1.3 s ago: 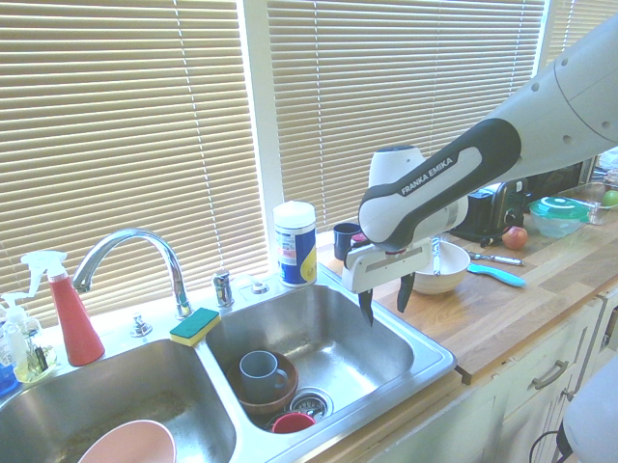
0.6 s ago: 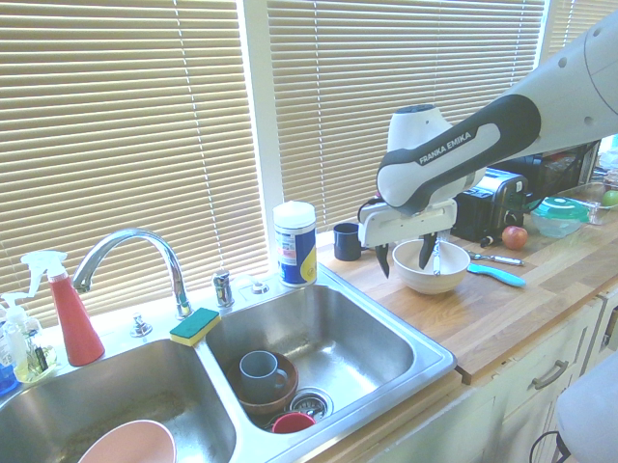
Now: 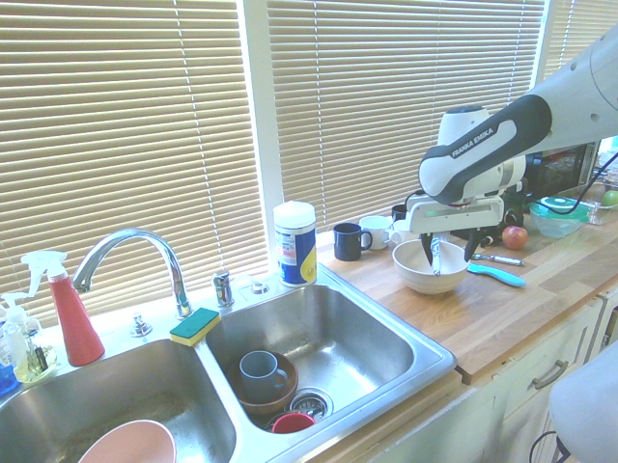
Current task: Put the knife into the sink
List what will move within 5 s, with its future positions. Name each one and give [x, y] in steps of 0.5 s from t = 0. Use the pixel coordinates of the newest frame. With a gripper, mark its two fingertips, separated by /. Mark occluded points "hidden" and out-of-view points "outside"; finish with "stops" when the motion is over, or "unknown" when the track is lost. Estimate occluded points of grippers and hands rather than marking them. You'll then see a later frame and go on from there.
silver knife: [436, 258] [436, 258] [436, 258] [436, 258] [435, 261] [426, 249] [406, 255] [376, 305] [345, 355] [333, 376] [328, 387]
robot gripper: [431, 265]/[466, 261] [427, 269]/[460, 266] [423, 270]/[453, 267] [425, 271]/[447, 268] [428, 272]/[440, 269] [420, 259]/[430, 255] [399, 265]/[410, 261] [369, 314]/[378, 310] [338, 363]/[347, 358] [327, 383]/[336, 379] [322, 393]/[331, 389]

